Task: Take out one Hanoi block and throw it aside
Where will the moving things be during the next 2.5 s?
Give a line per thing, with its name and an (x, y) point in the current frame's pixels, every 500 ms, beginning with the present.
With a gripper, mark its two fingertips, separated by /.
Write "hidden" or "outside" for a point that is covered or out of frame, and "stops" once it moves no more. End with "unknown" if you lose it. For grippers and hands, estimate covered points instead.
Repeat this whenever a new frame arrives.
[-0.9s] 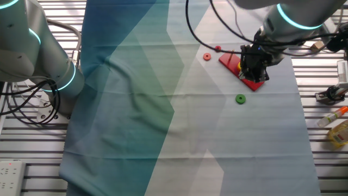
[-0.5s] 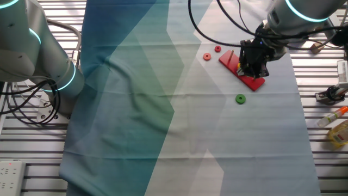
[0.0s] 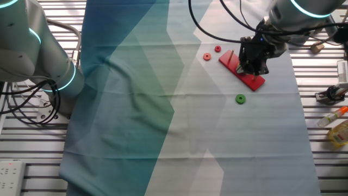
gripper: (240, 71)/(240, 71) (238, 68)/(238, 68) (237, 66)/(237, 66) stops

